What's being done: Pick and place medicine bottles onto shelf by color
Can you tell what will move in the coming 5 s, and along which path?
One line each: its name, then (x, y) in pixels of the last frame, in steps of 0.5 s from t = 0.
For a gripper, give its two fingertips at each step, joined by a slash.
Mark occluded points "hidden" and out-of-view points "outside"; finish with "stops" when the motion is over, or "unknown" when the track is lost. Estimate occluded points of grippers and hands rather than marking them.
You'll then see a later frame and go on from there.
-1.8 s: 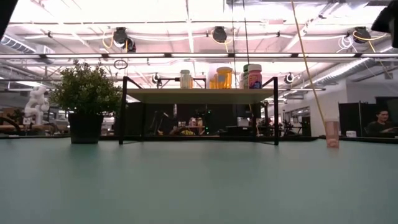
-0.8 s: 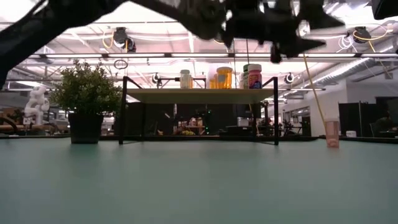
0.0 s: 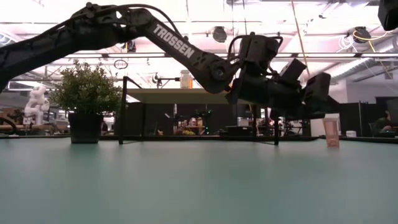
pink translucent pill bottle: (332, 133) (332, 133) (332, 133) (332, 133) (332, 133) (332, 133) (332, 133) (332, 132) (332, 129) (332, 126) (330, 113)
left gripper: (325, 116)/(342, 107) (322, 122)/(340, 116) (320, 126)/(339, 122) (324, 127)/(343, 122) (330, 127)/(351, 123) (333, 108)/(354, 104) (335, 106)/(347, 103) (333, 124)/(350, 122) (334, 125)/(348, 125) (335, 127)/(345, 127) (335, 119)/(343, 119)

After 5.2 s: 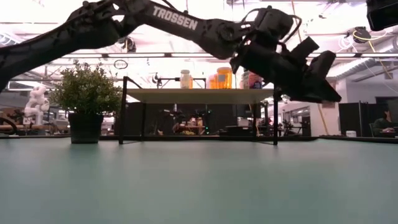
pink translucent pill bottle: (327, 93) (310, 46) (303, 6) hidden hidden hidden hidden hidden hidden hidden hidden
left gripper: (333, 100)/(341, 100) (315, 50)/(322, 50) (303, 11)/(309, 4) outside outside outside outside outside outside outside outside
right gripper: outside (379, 82)/(374, 70) (348, 63)/(344, 49) outside outside outside outside outside outside outside outside

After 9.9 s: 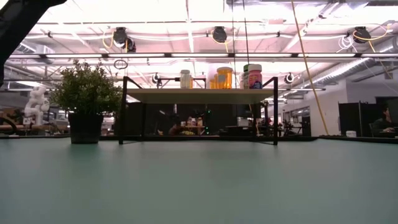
pink translucent pill bottle: hidden hidden hidden hidden hidden (192, 14) (175, 54) (167, 81) (165, 86) stops
left gripper: outside outside outside outside outside (180, 22)/(187, 19) (173, 51)/(179, 48) (166, 80)/(173, 78) (167, 68)/(174, 67) (171, 39)/(178, 38) (175, 9)/(183, 9)
right gripper: outside outside outside outside outside outside (297, 3)/(300, 0) (302, 7)/(306, 4) (316, 31)/(318, 25) (333, 65)/(332, 54) (350, 100)/(346, 84)

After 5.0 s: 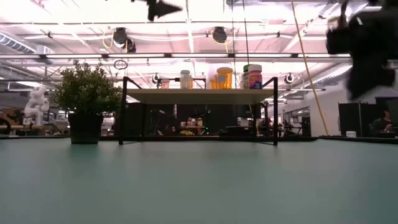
orange pill bottle with white cap: hidden hidden hidden hidden (384, 88) (319, 41) (273, 36) (258, 55) (243, 73) (237, 72) (237, 51)
left gripper: (175, 9)/(183, 9) (193, 0)/(200, 0) (192, 1)/(197, 0) outside (97, 39)/(112, 7) (26, 57)/(77, 9) (37, 57)/(80, 5) (83, 57)/(112, 3) (129, 57)/(144, 1) (188, 39)/(192, 13) (222, 25)/(228, 15)
right gripper: (350, 100)/(346, 84) outside outside outside (378, 97)/(373, 80) (306, 58)/(300, 40) (265, 51)/(261, 36) (252, 67)/(251, 53) (240, 84)/(241, 69) (233, 82)/(238, 68) (232, 60)/(237, 47)

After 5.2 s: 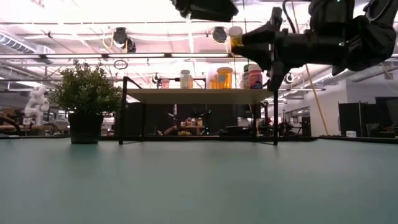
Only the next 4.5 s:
orange pill bottle with white cap: (236, 41) (238, 38) (239, 38) (239, 40) (237, 38) (231, 32) (187, 38) (160, 61) (162, 71) (163, 81)
left gripper: (231, 22)/(238, 12) (235, 23)/(245, 21) (234, 32)/(244, 31) (234, 36)/(244, 36) (231, 35)/(241, 33) (224, 28)/(234, 23) (181, 34)/(188, 29) (156, 57)/(164, 52) (157, 67)/(165, 64) (158, 77)/(167, 75)
right gripper: (231, 50)/(237, 38) (233, 46)/(239, 34) (235, 47)/(240, 36) (236, 49)/(241, 39) (237, 50)/(242, 38) (238, 50)/(243, 33) (246, 71)/(247, 50) (247, 83)/(246, 62) stops

